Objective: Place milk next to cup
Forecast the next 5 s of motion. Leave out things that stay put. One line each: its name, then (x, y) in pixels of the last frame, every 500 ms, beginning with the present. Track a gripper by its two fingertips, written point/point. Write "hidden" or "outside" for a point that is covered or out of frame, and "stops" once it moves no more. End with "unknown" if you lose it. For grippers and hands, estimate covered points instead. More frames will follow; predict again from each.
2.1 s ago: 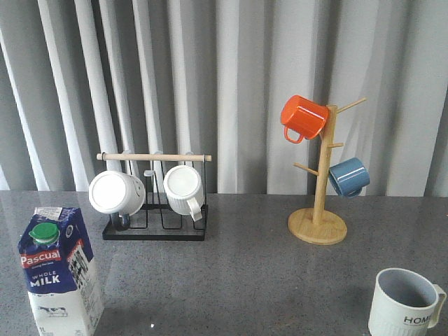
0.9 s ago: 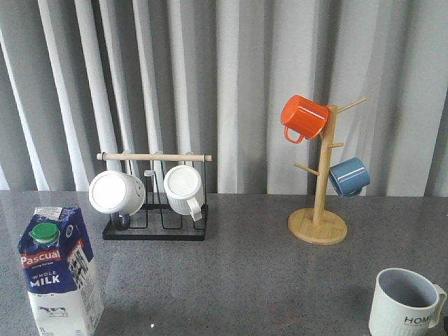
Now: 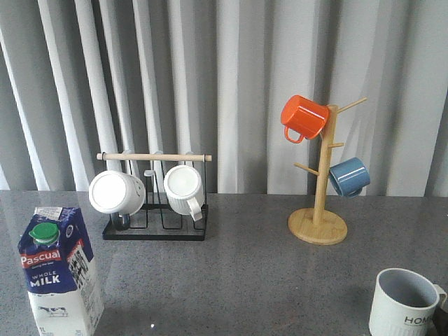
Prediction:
white HOME mug: (406, 305) (402, 304) (351, 294) (307, 296) (273, 297) stops
robot's right gripper: outside (445, 308)/outside (391, 286)/(393, 286) (320, 293)/(322, 293) (315, 294)/(317, 294) (311, 303)/(322, 302) (324, 318)/(344, 315) (341, 304)/(358, 297) outside outside outside

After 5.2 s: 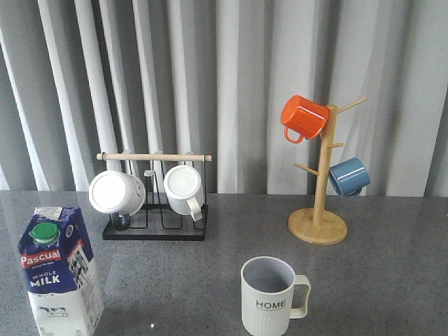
blue and white milk carton: (62, 274) (62, 274) (62, 274) (62, 274) (62, 274) (62, 274) (63, 274) (66, 273) (68, 271) (95, 234) (161, 251)
robot's left gripper: outside outside outside outside/(26, 267) (13, 241)/(62, 244) (28, 234)/(74, 233) (37, 244)/(82, 244) (57, 235)/(80, 235) (57, 237)/(80, 236) (83, 188)/(107, 187) (141, 193)/(168, 192)

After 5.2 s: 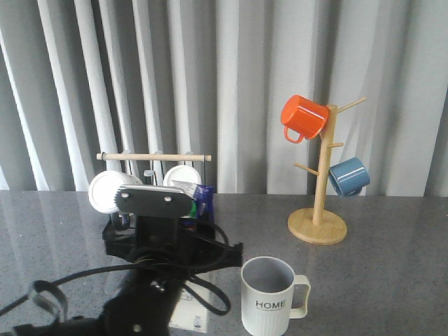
blue and white milk carton: (185, 258) (204, 267) (208, 273) (207, 274) stops
robot's left gripper: (175, 213)/(202, 215) (197, 227)/(223, 227) (199, 233)/(225, 232) (197, 239)/(222, 238) (195, 239)/(221, 238) (193, 240)/(219, 239) (187, 242)/(221, 240) (181, 242)/(230, 239) (146, 150)/(193, 149) (70, 96)/(71, 96) (165, 60)/(165, 60)

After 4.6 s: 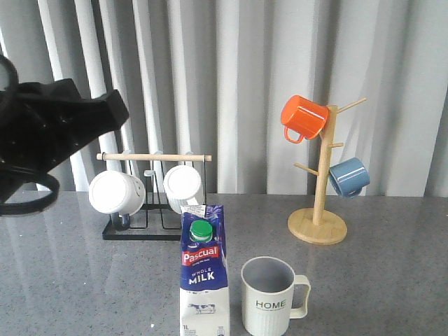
robot's left gripper: (61, 90)/(61, 90) (192, 68)/(192, 68) (114, 244)/(114, 244) outside outside outside stops

